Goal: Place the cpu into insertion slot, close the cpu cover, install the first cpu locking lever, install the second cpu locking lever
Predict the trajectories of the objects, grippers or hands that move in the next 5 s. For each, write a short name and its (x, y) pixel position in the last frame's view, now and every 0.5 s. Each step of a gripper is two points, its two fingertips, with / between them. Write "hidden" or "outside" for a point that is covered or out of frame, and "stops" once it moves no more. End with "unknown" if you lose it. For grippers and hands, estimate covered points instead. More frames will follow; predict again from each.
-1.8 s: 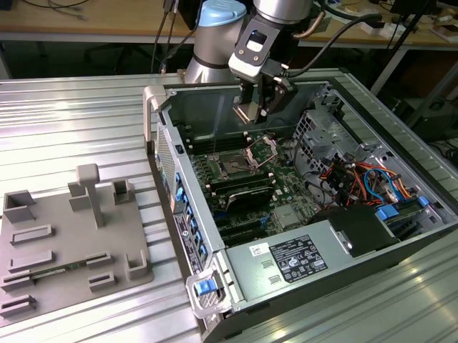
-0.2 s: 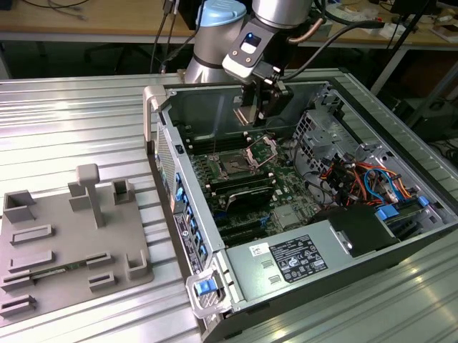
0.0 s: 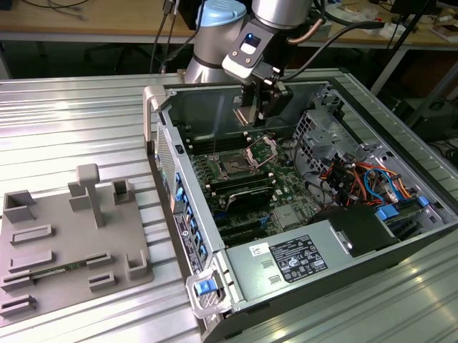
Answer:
square silver CPU: (246, 114) (245, 116) (244, 121) (243, 125) (243, 126) (241, 131) (240, 135) (240, 138) stops
gripper: (259, 122)/(248, 106) (258, 125)/(247, 108) (256, 129)/(245, 113) (255, 132)/(244, 115) (254, 134)/(245, 118) (252, 139)/(243, 122) (251, 142)/(242, 126) (250, 144)/(241, 128) stops

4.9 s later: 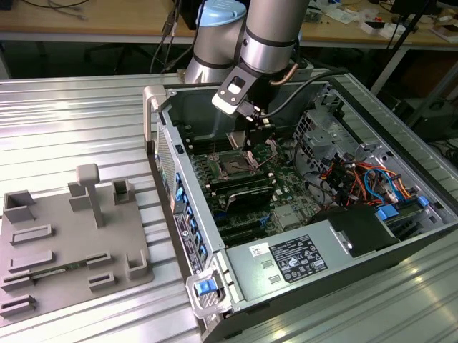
square silver CPU: (239, 139) (238, 141) (237, 144) (235, 146) (235, 149) (235, 152) (235, 154) (235, 156) stops
gripper: (249, 146)/(241, 130) (249, 147)/(241, 131) (248, 149)/(239, 134) (246, 153)/(238, 137) (244, 156)/(236, 141) (244, 160)/(236, 144) stops

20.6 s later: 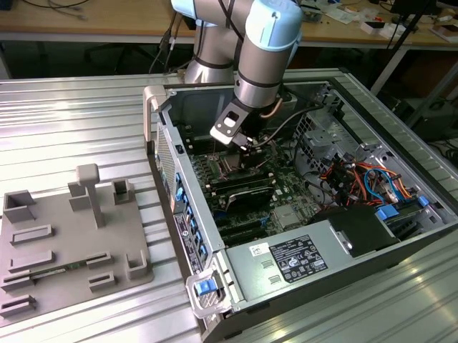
gripper: (244, 168)/(234, 150) (243, 167)/(235, 151) (243, 168)/(234, 152) (243, 168)/(235, 152) (245, 166)/(236, 150) (245, 166)/(236, 150) (245, 166)/(236, 150) (245, 164)/(237, 149) (243, 160)/(239, 152) (242, 156)/(241, 155) (241, 155)/(241, 155)

